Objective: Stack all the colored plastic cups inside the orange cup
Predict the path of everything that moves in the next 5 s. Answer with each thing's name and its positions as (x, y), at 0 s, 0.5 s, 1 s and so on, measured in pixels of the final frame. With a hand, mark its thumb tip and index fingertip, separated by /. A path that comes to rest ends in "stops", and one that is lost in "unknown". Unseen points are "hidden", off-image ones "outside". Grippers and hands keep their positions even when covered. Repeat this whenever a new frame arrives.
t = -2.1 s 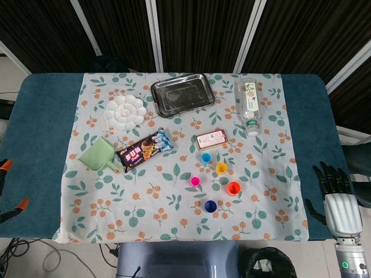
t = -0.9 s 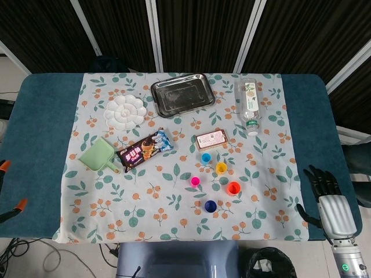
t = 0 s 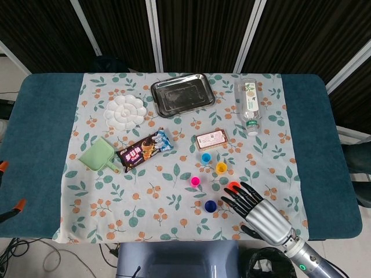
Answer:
dark blue plastic cup: (210, 206) (210, 206) (210, 206) (210, 206) (210, 206) (210, 206) (210, 206) (211, 206) (212, 205) (219, 198) (233, 182)
right five-fingered robot hand: (242, 226)/(221, 197) (226, 221)/(206, 196) (220, 219)/(202, 198) (217, 216)/(202, 198) (215, 213)/(202, 197) (215, 213)/(202, 197) (214, 212)/(203, 198) (214, 212)/(204, 199) (216, 211)/(206, 199) (223, 204)/(213, 190) (236, 188)/(227, 174)

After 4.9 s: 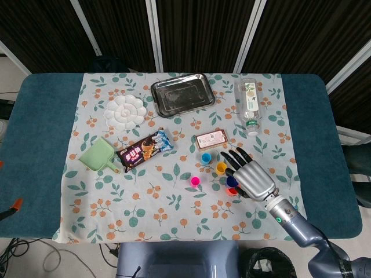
right five-fingered robot hand: (236, 188)/(227, 174) (237, 188)/(228, 174) (239, 190)/(230, 177) (239, 193)/(230, 179) (240, 193)/(230, 177) (243, 187)/(227, 160) (240, 171)/(224, 146) (231, 174)/(217, 155) (228, 174)/(215, 156) stops

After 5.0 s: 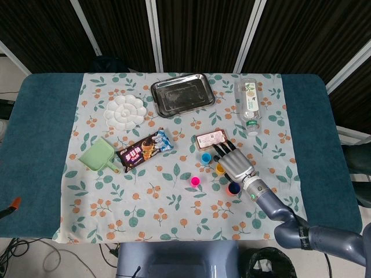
yellow plastic cup: (221, 168) (221, 168) (221, 169) (222, 168) (225, 170) (233, 177) (237, 184) (238, 187) (236, 188) stops
right five-fingered robot hand: (225, 174)/(215, 159) (224, 174)/(215, 160) (224, 174)/(215, 161) (224, 173)/(216, 161) (228, 175)/(220, 163) (237, 183)/(228, 170) (242, 190)/(233, 176) (243, 193)/(234, 179) (240, 194)/(232, 181) (239, 193)/(227, 175) (237, 188)/(218, 157)

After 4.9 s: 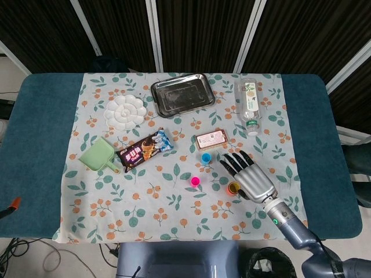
light blue plastic cup: (206, 158) (206, 158) (206, 158) (206, 158) (206, 158) (206, 158) (206, 159) (208, 160) (222, 166) (234, 181) (240, 184)
right five-fingered robot hand: (239, 191)/(220, 161) (228, 173)/(210, 140) (219, 172)/(201, 140) (215, 167)/(203, 144) (211, 164)/(204, 147) (210, 163)/(203, 149) (209, 164)/(202, 151) (211, 165)/(205, 153) (225, 171)/(217, 158) (237, 186)/(230, 173) (243, 190)/(236, 177)

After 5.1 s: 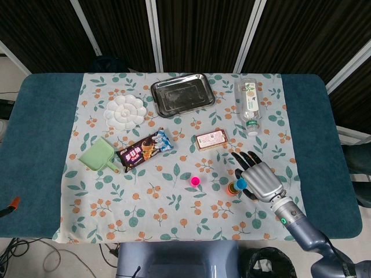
light blue plastic cup: (241, 184) (238, 186) (238, 186) (234, 188) (234, 188) hidden hidden (234, 188) stops
right five-fingered robot hand: (244, 190)/(237, 177) (242, 192)/(235, 179) (241, 192)/(234, 178) (242, 193)/(228, 170) (232, 192)/(213, 158) (212, 195)/(190, 161) (206, 191)/(191, 163) (201, 187)/(192, 169) (199, 186)/(191, 172) stops

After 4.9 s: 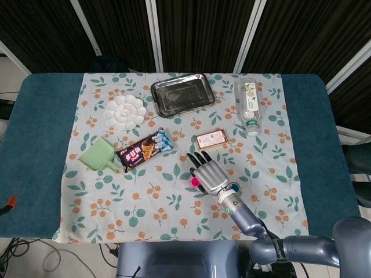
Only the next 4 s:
pink plastic cup: (195, 182) (196, 182) (199, 181) (217, 181) (233, 184) (236, 185) (235, 187) stops
right five-fingered robot hand: (199, 186)/(192, 174) (199, 186)/(193, 174) (203, 185)/(197, 174) (221, 186)/(215, 173) (237, 188)/(231, 176) (240, 190)/(235, 178) (240, 191)/(235, 179) (246, 190)/(236, 162) (267, 190)/(264, 150)

